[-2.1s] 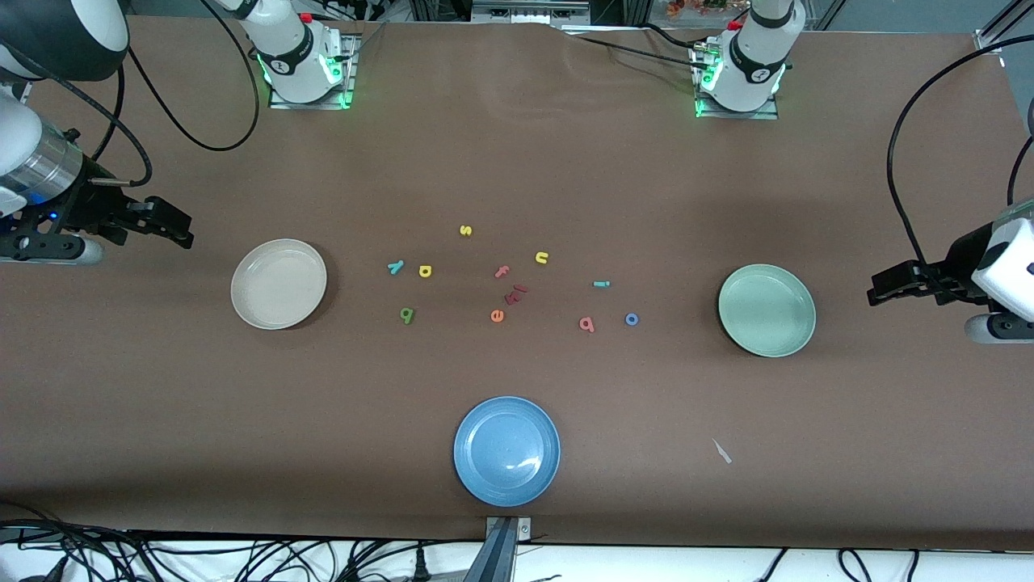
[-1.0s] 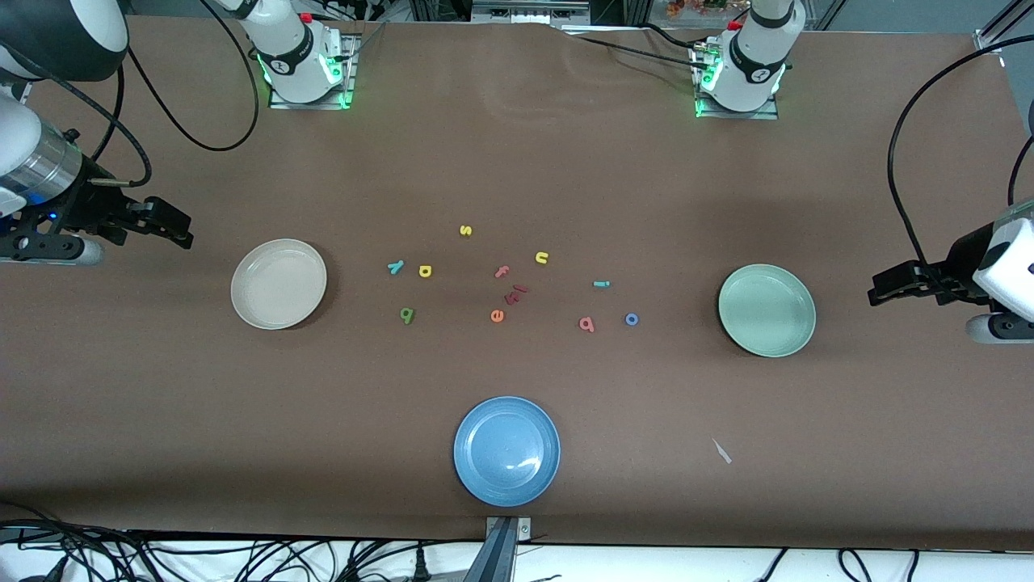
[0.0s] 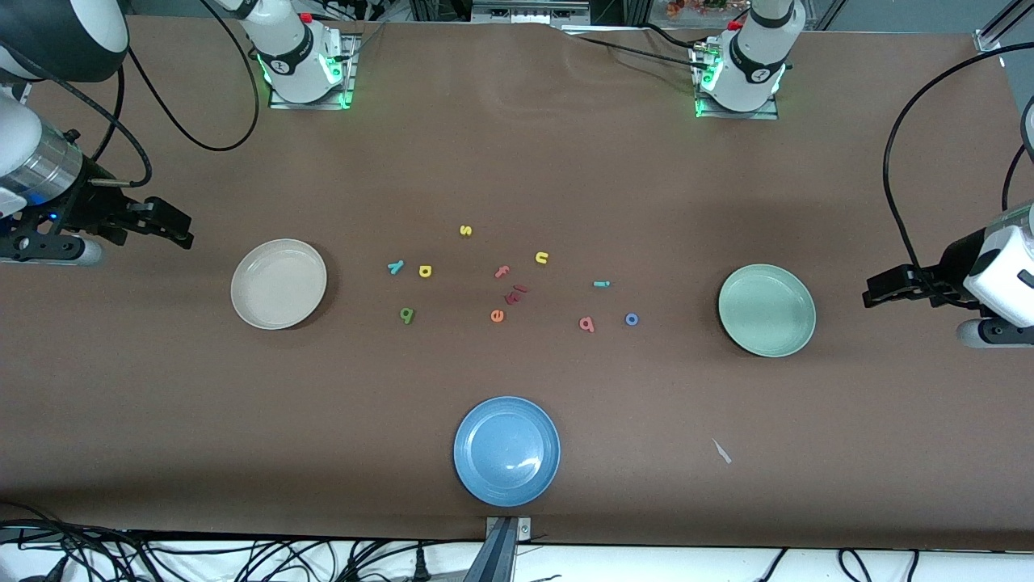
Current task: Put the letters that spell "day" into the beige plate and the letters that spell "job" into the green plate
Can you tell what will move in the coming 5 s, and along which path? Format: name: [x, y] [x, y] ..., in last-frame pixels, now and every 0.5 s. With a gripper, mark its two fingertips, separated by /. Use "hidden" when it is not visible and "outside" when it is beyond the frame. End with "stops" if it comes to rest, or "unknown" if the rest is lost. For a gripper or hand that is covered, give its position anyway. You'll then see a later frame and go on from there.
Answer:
robot's left gripper: [866, 301]/[927, 300] [868, 304]/[931, 303] [863, 309]/[924, 308] [866, 309]/[928, 307] [868, 299]/[931, 298] [871, 297]/[933, 295] [872, 296]/[934, 295] [870, 295]/[932, 294] [835, 298]/[894, 295] [754, 317]/[801, 300] [658, 345]/[693, 325]
robot's right gripper: [128, 240]/[188, 243] [128, 240]/[188, 243] [129, 240]/[189, 243] [129, 239]/[189, 242] [130, 238]/[189, 241] [130, 238]/[189, 241] [130, 238]/[189, 241] [188, 238]/[246, 237] [279, 261]/[330, 264] [359, 300]/[401, 310] [395, 310]/[418, 317]

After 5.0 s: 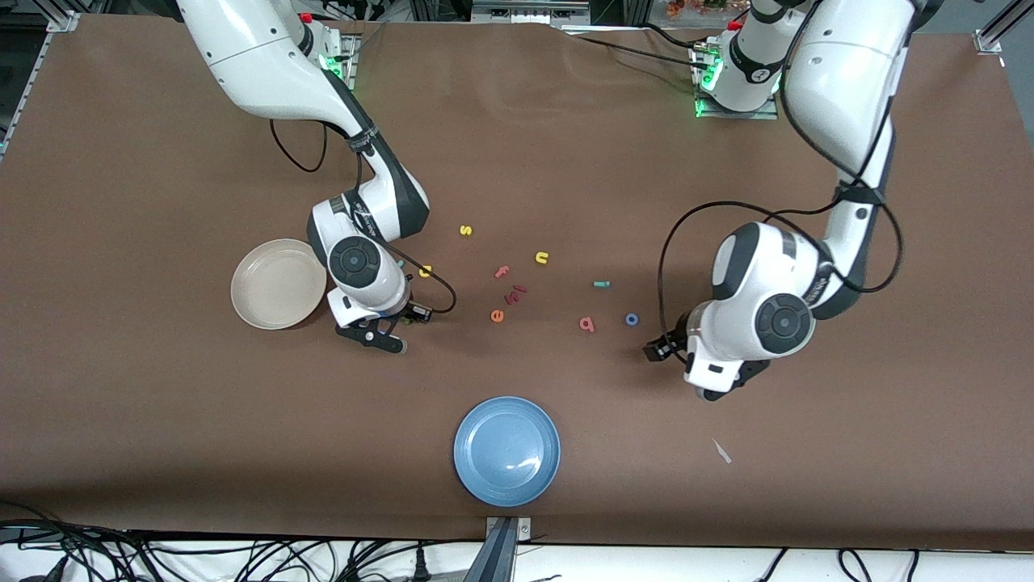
blue letter o: [632, 318] hidden hidden hidden hidden hidden hidden hidden [746, 299] stops
robot's left gripper: [651, 346]/[686, 325] [617, 327]/[647, 309] [615, 317]/[639, 302] [617, 324]/[637, 311] [622, 321]/[631, 315] [650, 327]/[659, 321] [759, 299]/[769, 294] [745, 292]/[763, 286] [720, 308]/[760, 293] [630, 334]/[669, 317] [582, 333]/[621, 321]
robot's right gripper: [395, 310]/[417, 318] [396, 310]/[416, 316] [390, 321]/[401, 325] [322, 309]/[335, 312] [285, 285]/[298, 288] [277, 275]/[302, 282] [314, 272]/[354, 288] [376, 264]/[404, 288] [384, 260]/[407, 281] [392, 269]/[400, 276] [320, 264]/[331, 270]

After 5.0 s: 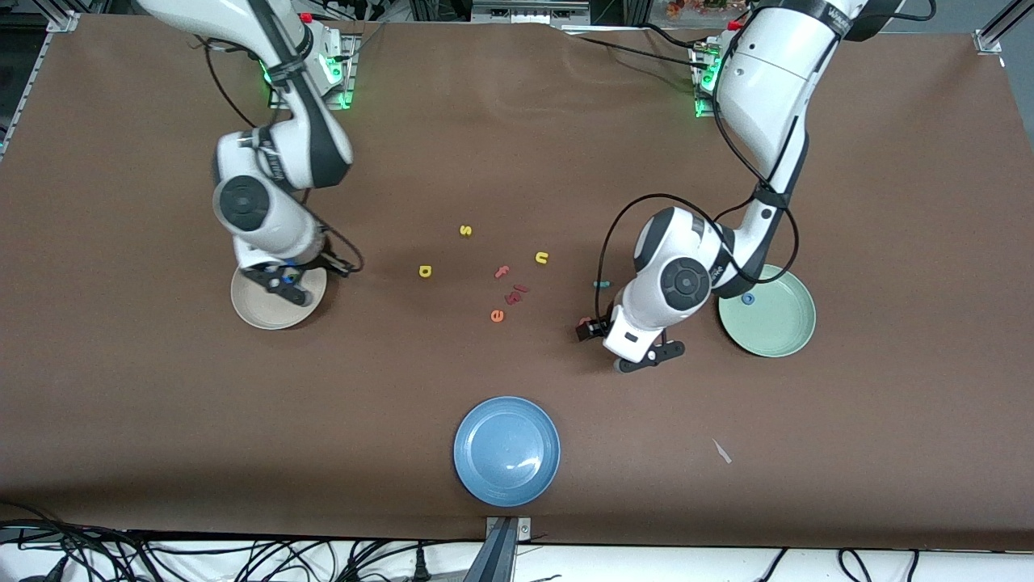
salmon letter b: [586, 323] hidden hidden hidden hidden hidden hidden hidden hidden [767, 294] hidden
robot's left gripper: [584, 334]/[623, 322] [561, 318]/[594, 311] [567, 320]/[593, 314] [571, 321]/[591, 316] [576, 321]/[587, 319] [582, 330]/[593, 328] [686, 326]/[697, 322] [771, 296]/[783, 294] [755, 291]/[775, 288] [723, 303]/[765, 294] [627, 306]/[665, 290]
robot's right gripper: [327, 264]/[337, 269] [273, 266]/[284, 270] [263, 273]/[276, 279] [255, 265]/[294, 281] [323, 265]/[359, 287] [401, 266]/[428, 294] [417, 262]/[439, 291] [428, 258]/[445, 283] [423, 261]/[438, 283] [425, 268]/[432, 279] [385, 269]/[395, 279]

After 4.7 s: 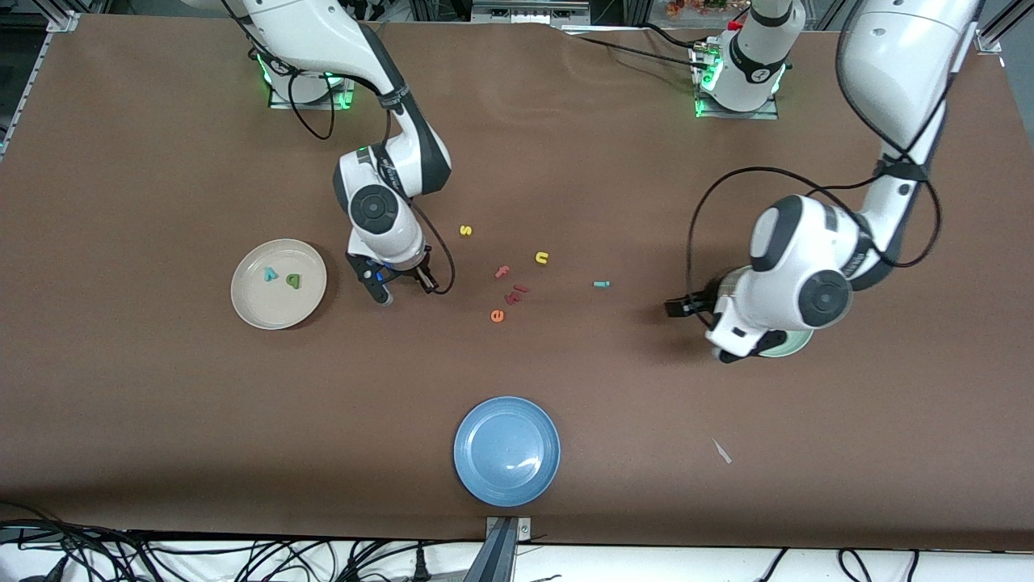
teal letter j: [601, 285] [601, 285] [601, 285] [601, 285] hidden hidden hidden hidden hidden [750, 288] [750, 288]
robot's left gripper: [673, 304]/[714, 291] [595, 305]/[628, 288] [590, 299]/[616, 286] [587, 295]/[610, 278] [588, 290]/[600, 278] [595, 288]/[598, 286] [686, 280]/[689, 279] [747, 260]/[750, 259] [744, 270]/[753, 268] [767, 300]/[807, 293] [842, 315]/[899, 306]
robot's right gripper: [420, 270]/[427, 281] [335, 269]/[346, 278] [277, 282]/[289, 290] [266, 287]/[287, 299] [259, 278]/[299, 294] [227, 263]/[278, 268] [171, 250]/[228, 250] [125, 236]/[185, 232] [88, 231]/[151, 230] [101, 212]/[162, 210] [94, 212]/[156, 210]

